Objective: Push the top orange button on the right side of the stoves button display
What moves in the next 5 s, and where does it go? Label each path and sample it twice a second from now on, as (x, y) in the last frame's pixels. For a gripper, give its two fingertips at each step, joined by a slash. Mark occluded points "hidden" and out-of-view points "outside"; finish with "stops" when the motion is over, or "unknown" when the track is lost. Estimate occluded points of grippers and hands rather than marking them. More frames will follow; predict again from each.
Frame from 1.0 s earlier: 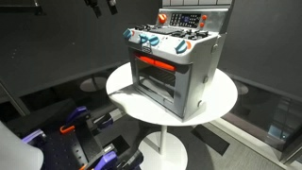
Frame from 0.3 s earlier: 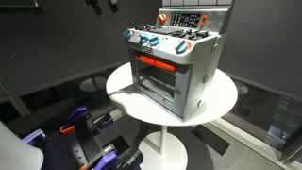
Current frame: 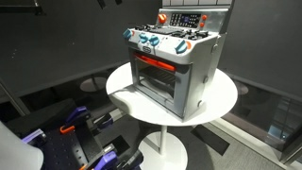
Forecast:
black robot gripper: (103, 8)/(119, 4) outside outside outside outside (194, 11)/(210, 9) (199, 15)/(215, 12) (202, 17)/(218, 15) (202, 18)/(219, 16) (202, 19)/(219, 17) (190, 15)/(204, 14)

